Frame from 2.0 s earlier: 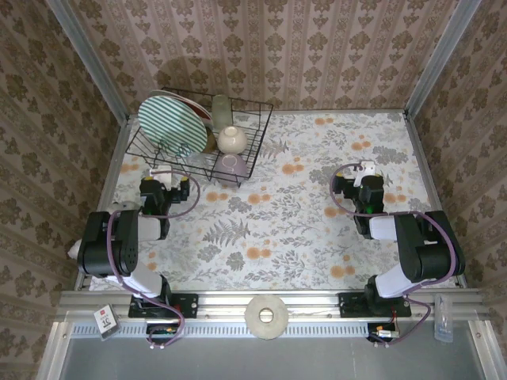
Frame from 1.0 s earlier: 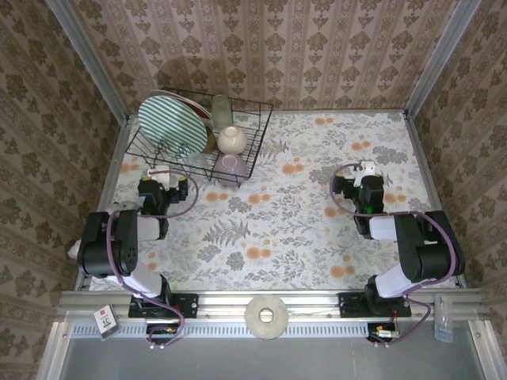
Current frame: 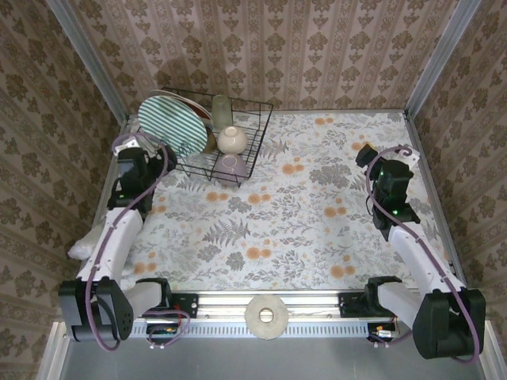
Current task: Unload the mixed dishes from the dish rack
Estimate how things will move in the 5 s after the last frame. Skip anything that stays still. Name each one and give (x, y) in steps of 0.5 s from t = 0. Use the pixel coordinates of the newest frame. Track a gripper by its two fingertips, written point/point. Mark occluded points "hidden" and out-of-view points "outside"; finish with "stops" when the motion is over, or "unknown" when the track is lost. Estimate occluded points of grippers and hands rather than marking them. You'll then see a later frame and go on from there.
black wire dish rack: (202, 138) (202, 138) (202, 138) (202, 138) (202, 138) (224, 145) (248, 152) (274, 158) (297, 165) (308, 170) (309, 171)
green and white striped plate: (172, 126) (172, 126) (172, 126) (172, 126) (172, 126) (194, 128) (218, 130) (251, 131) (280, 134) (294, 138) (295, 138)
pink, blue and red plate: (183, 119) (183, 119) (183, 119) (183, 119) (183, 119) (207, 121) (234, 123) (270, 126) (298, 132) (310, 137) (309, 137)
robot's left gripper: (141, 165)/(166, 151) (188, 187)/(204, 171) (210, 177)/(221, 164) (219, 180)/(225, 172) (222, 177)/(223, 174) (226, 185)/(228, 183) (240, 200)/(243, 198) (250, 203)/(253, 202) (262, 204)/(265, 203) (265, 205)/(267, 205) (257, 209)/(271, 209)
robot's right gripper: (372, 147)/(397, 163) (356, 157)/(380, 171) (314, 172)/(342, 173) (310, 176)/(338, 174) (309, 176)/(337, 174) (311, 175)/(339, 174) (313, 171)/(342, 170) (316, 169)/(346, 169) (314, 161)/(345, 161) (316, 159)/(348, 160) (322, 158)/(354, 159)

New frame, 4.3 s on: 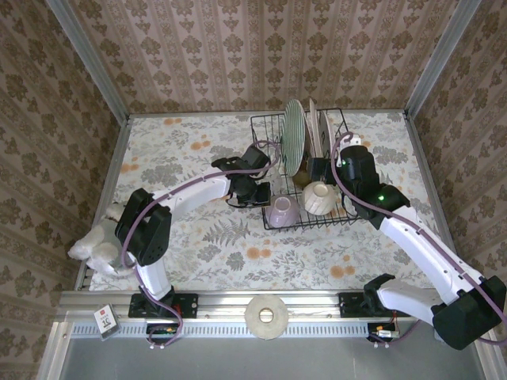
robot's left gripper: (265, 205)/(267, 205) (262, 209)/(270, 209) (250, 200)/(270, 202) (231, 185)/(259, 190) (227, 188)/(253, 194) (226, 187)/(251, 192) (222, 189)/(246, 193) stops
robot's right gripper: (315, 159)/(346, 159) (321, 159)/(353, 160) (335, 153)/(363, 156) (336, 145)/(358, 149) (315, 145)/(337, 147) (297, 152)/(316, 154) (294, 151)/(310, 153) (295, 147)/(305, 148) (297, 142)/(302, 142) (299, 142)/(300, 142) (302, 136)/(302, 137)

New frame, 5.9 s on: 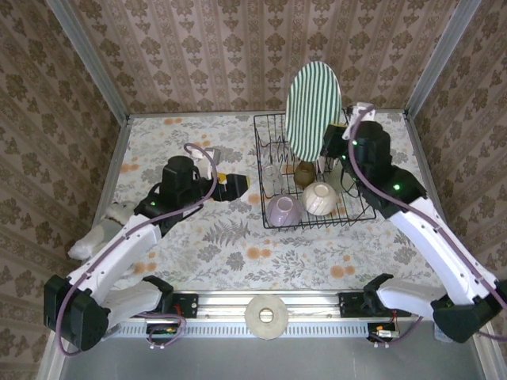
green and white striped plate: (314, 112) (312, 121) (309, 128) (306, 133) (307, 133) (296, 124) (258, 103) (213, 132) (212, 140) (214, 145) (214, 148)
robot's left gripper: (226, 176)/(247, 179) (244, 152)/(253, 153) (255, 145)/(255, 145) (270, 148)/(268, 147) (272, 145)/(272, 144) (274, 143)/(274, 143) (236, 126)/(236, 126) (192, 151)/(192, 151) (194, 167)/(194, 166) (199, 164)/(199, 163) (196, 159)/(196, 159)
robot's right gripper: (332, 126)/(333, 126) (350, 146)/(350, 147) (344, 146)/(344, 146) (341, 148)/(341, 148) (341, 147)/(341, 147) (338, 145)/(342, 153) (336, 160)/(345, 162) (333, 167)/(346, 169) (340, 169)/(355, 171) (338, 174)/(354, 174) (336, 175)/(353, 176)

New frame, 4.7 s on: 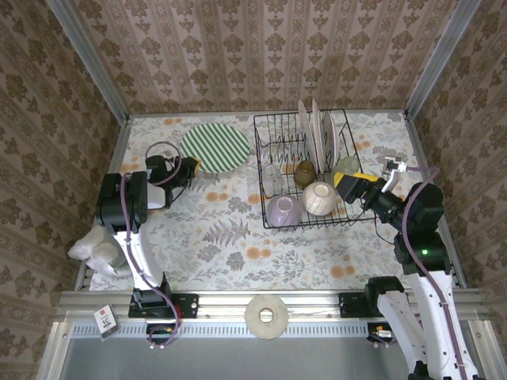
robot's left gripper: (199, 161)/(199, 160) (195, 159)/(195, 158) (192, 162)/(194, 150) (179, 175)/(184, 152) (169, 166)/(185, 147) (207, 178)/(230, 183) (225, 190)/(245, 205) (228, 191)/(246, 211) stops
robot's right gripper: (337, 174)/(353, 175) (336, 176)/(353, 177) (335, 177)/(352, 177) (339, 172)/(359, 177) (320, 153)/(344, 154) (285, 131)/(314, 126) (280, 117)/(304, 110) (290, 116)/(310, 110) (291, 120)/(307, 115) (296, 120)/(309, 116) (302, 121)/(310, 118)

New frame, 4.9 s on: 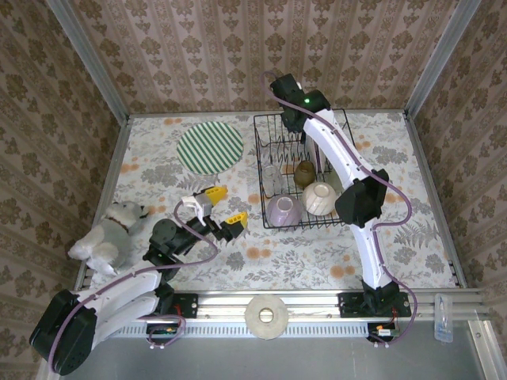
pink, blue and red plate: (308, 138) (307, 137) (306, 136) (308, 133) (315, 127) (322, 122) (325, 123) (318, 141) (307, 159) (298, 166) (294, 171)
robot's left gripper: (227, 190)/(245, 212) (227, 190)/(245, 212) (226, 190)/(244, 211) (226, 190)/(244, 211) (225, 190)/(244, 210) (224, 189)/(243, 209) (224, 190)/(243, 209) (224, 192)/(244, 210) (224, 181)/(240, 193) (232, 172)/(238, 171) (254, 178)/(255, 173)
robot's right gripper: (302, 121)/(310, 117) (306, 120)/(308, 119) (305, 120)/(306, 119) (307, 112)/(308, 112) (312, 102)/(313, 101) (320, 96)/(321, 96) (343, 114)/(345, 114) (344, 142)/(344, 142) (341, 157)/(341, 158) (334, 164)/(334, 164) (331, 168)/(331, 168)

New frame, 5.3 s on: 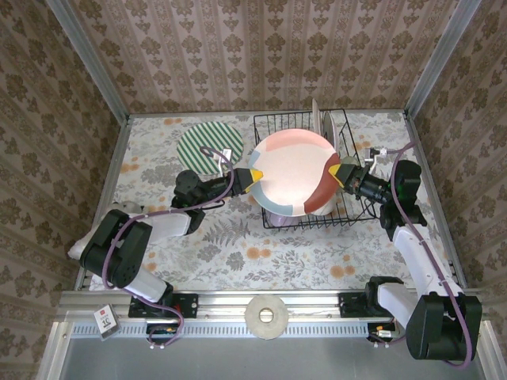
pink, blue and red plate: (294, 173) (293, 172) (292, 171) (282, 163) (241, 140) (209, 145) (207, 151) (206, 145) stops
robot's left gripper: (262, 177)/(262, 174) (261, 174)/(261, 173) (261, 175)/(261, 174) (256, 171)/(256, 171) (210, 151)/(210, 151) (184, 158)/(184, 158) (185, 162)/(185, 161) (186, 153)/(186, 152) (188, 156)/(188, 155) (187, 152)/(188, 151) (190, 152)/(190, 150)
robot's right gripper: (330, 169)/(330, 169) (329, 170)/(329, 170) (328, 169)/(328, 169) (322, 169)/(328, 175) (305, 184)/(314, 177) (297, 207)/(308, 191) (296, 210)/(313, 192) (291, 211)/(310, 193) (289, 213)/(308, 195) (286, 215)/(305, 196) (286, 216)/(305, 196)

